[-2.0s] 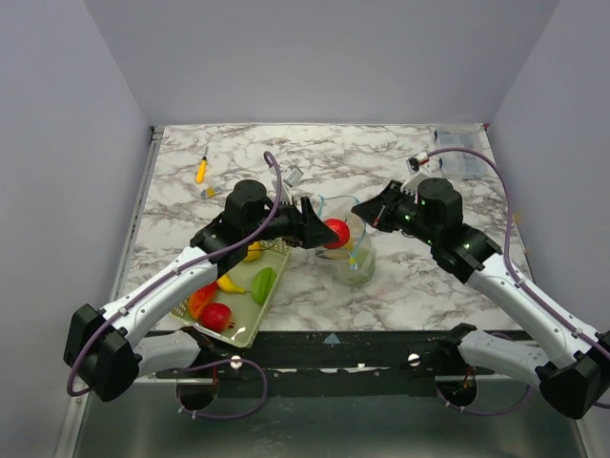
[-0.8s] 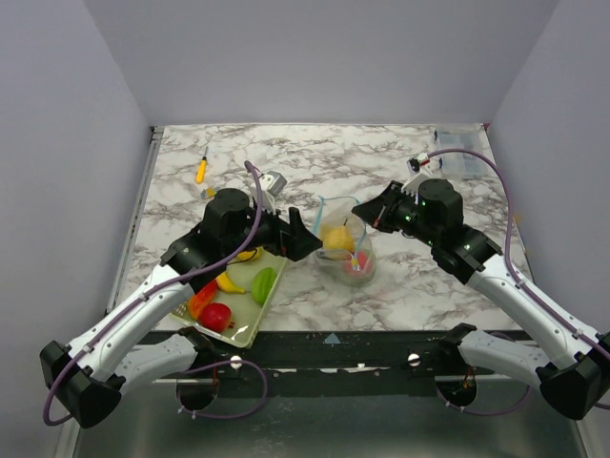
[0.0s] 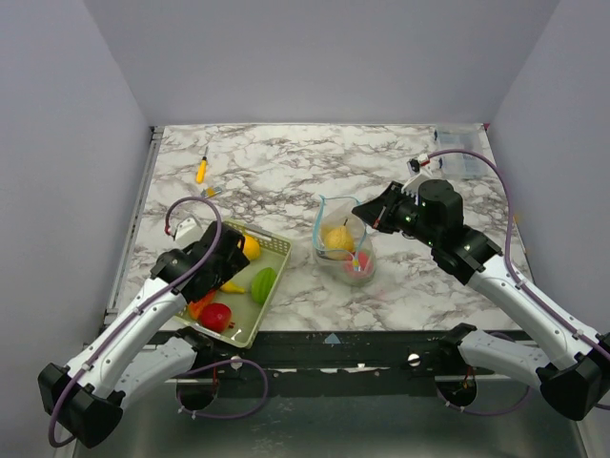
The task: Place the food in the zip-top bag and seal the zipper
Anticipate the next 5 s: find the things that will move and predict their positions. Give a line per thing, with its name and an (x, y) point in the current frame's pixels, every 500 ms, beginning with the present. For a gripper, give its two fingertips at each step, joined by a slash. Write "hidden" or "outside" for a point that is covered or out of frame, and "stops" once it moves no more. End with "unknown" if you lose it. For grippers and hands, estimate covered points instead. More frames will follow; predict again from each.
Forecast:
red pomegranate: (216, 317) (216, 317) (220, 319) (231, 322) (231, 323) (229, 319) (237, 306) (254, 281) (301, 237) (332, 223) (348, 241)
robot's left gripper: (209, 283)/(239, 261) (195, 308)/(225, 283) (204, 316)/(232, 294) (213, 319)/(235, 302) (213, 323)/(242, 302) (213, 323)/(242, 309) (219, 319)/(240, 310) (230, 293)/(251, 285) (290, 237)/(304, 239) (322, 222)/(335, 223) (331, 228)/(347, 230)

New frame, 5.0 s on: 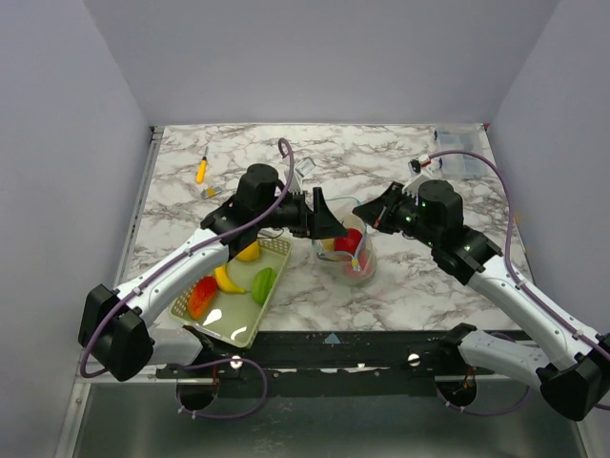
green starfruit: (263, 285) (263, 285) (263, 285) (263, 285) (262, 287) (260, 289) (257, 282) (273, 252) (303, 234) (324, 229) (331, 229)
robot's left gripper: (331, 229)/(347, 232) (313, 231)/(331, 238) (257, 237)/(283, 240) (246, 269)/(273, 263) (250, 286)/(270, 278) (257, 284)/(271, 279) (254, 272)/(264, 269) (272, 238)/(281, 237) (317, 218)/(324, 217) (332, 214)/(340, 211) (328, 211)/(346, 206)

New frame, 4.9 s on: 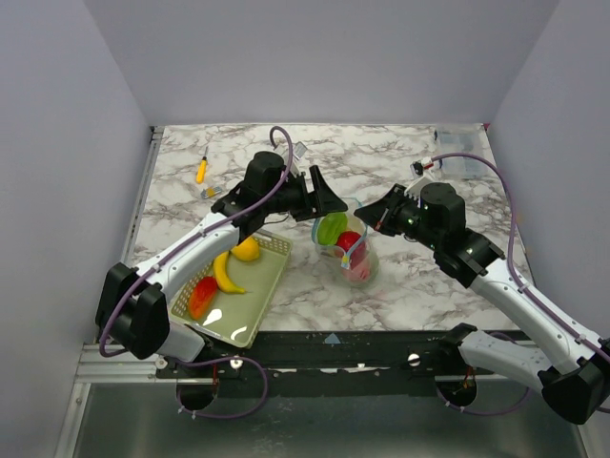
clear zip-top bag: (345, 244) (345, 244) (346, 244) (346, 244) (346, 244) (349, 245) (349, 242) (344, 241) (341, 228) (338, 229) (330, 231)
small red apple: (357, 268) (359, 269) (359, 269) (360, 269) (360, 269) (363, 270) (363, 268) (359, 267) (356, 254) (357, 250) (348, 252)
red pomegranate: (351, 246) (351, 246) (351, 246) (352, 246) (352, 246) (356, 246) (358, 244) (354, 245) (350, 231) (337, 234) (334, 229)
green starfruit: (332, 229) (330, 231) (330, 232) (331, 233) (331, 233) (334, 235) (335, 233) (334, 236) (330, 222) (329, 242) (318, 237)
yellow pear: hidden hidden hidden hidden hidden hidden hidden hidden (335, 219) (331, 219) (313, 225)
robot's left gripper: (329, 212)/(347, 206) (308, 209)/(324, 208) (301, 235)/(308, 235) (303, 240)/(313, 240) (304, 236)/(311, 236) (312, 243)/(320, 242) (322, 233)/(323, 233) (327, 235)/(327, 235) (322, 222)/(323, 221) (318, 228)/(319, 228) (316, 207)/(317, 207)
robot's right gripper: (357, 211)/(357, 211) (357, 211)/(357, 211) (357, 212)/(357, 212) (357, 212)/(357, 212) (357, 212)/(357, 212) (357, 212)/(357, 212) (363, 206)/(363, 206) (351, 215)/(351, 215) (351, 198)/(351, 198) (344, 199)/(344, 199) (329, 220)/(351, 208)

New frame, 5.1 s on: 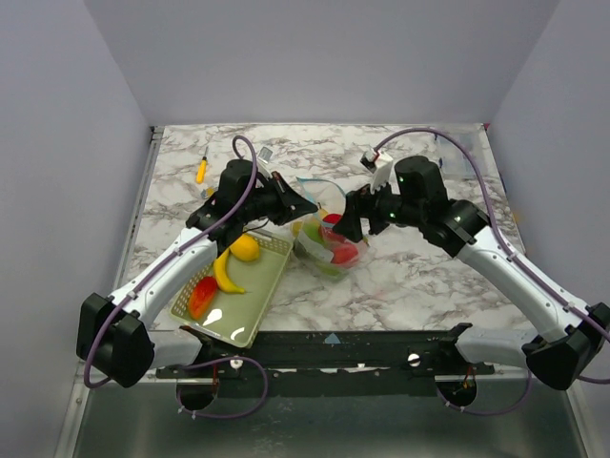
clear zip-top bag: (328, 232) (327, 230) (324, 230) (325, 236) (326, 242) stops
robot's left gripper: (316, 207)/(316, 206) (314, 205)/(314, 204) (291, 192)/(307, 202) (343, 210)/(341, 243) (334, 223)/(332, 234) (332, 222)/(332, 224) (330, 222)/(330, 223) (329, 220)/(329, 222) (345, 211)/(343, 231) (357, 223)/(354, 238) (358, 228)/(357, 231)
robot's right gripper: (333, 228)/(354, 214) (347, 230)/(357, 223) (343, 219)/(344, 218) (339, 225)/(340, 224) (338, 232)/(338, 231) (350, 242)/(365, 226) (348, 233)/(357, 223) (351, 231)/(351, 230) stops

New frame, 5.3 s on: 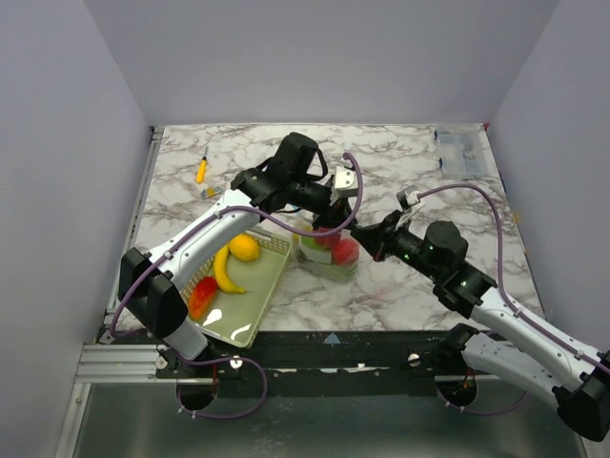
robot's left gripper: (355, 224)/(355, 226) (344, 220)/(344, 221) (346, 222)/(346, 228) (336, 213)/(335, 231) (328, 214)/(328, 230) (328, 225)/(328, 226) stops
robot's right gripper: (354, 228)/(354, 228) (360, 224)/(361, 223) (341, 238)/(349, 232) (339, 237)/(342, 234) (334, 240)/(334, 240) (337, 227)/(345, 221) (340, 221)/(347, 217) (338, 225)/(342, 222) (336, 227)/(337, 225) stops

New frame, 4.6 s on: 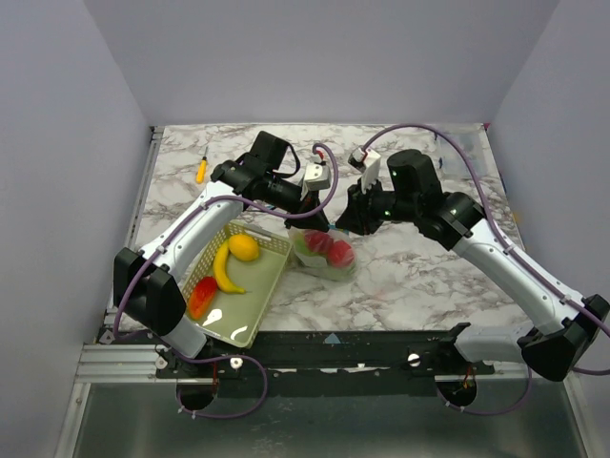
clear zip-top bag: (321, 247) (321, 248) (321, 249) (322, 249) (322, 249) (322, 249) (323, 249) (324, 249) (336, 256) (320, 249) (319, 261)
small red apple: (340, 254) (340, 255) (338, 255) (340, 256) (340, 255) (340, 256) (341, 256) (342, 255) (362, 263) (346, 247) (349, 257)
red pomegranate: (319, 241) (319, 242) (318, 242) (319, 242) (319, 242) (319, 242) (320, 241) (320, 240) (336, 245) (322, 239) (325, 251)
green starfruit: (306, 243) (306, 244) (306, 245) (307, 245) (307, 245) (307, 245) (308, 245) (308, 245) (326, 253) (309, 246) (309, 255)
yellow pear: hidden hidden hidden hidden hidden hidden hidden hidden (314, 265) (294, 265) (294, 268)
robot's left gripper: (330, 228)/(330, 229) (329, 229)/(329, 229) (328, 231)/(328, 232) (330, 232)/(330, 233) (330, 232)/(330, 233) (332, 230)/(330, 237) (339, 231)/(338, 236) (341, 229)/(341, 231) (333, 220)/(333, 222) (319, 215)/(319, 217) (327, 234)/(327, 236)
robot's right gripper: (336, 224)/(338, 221) (336, 225)/(336, 225) (329, 225)/(329, 225) (329, 227)/(337, 221) (344, 239)/(348, 235) (341, 236)/(341, 236) (341, 236)/(341, 236) (343, 235)/(343, 235) (368, 225)/(368, 225) (396, 222)/(397, 221) (339, 232)/(357, 219)

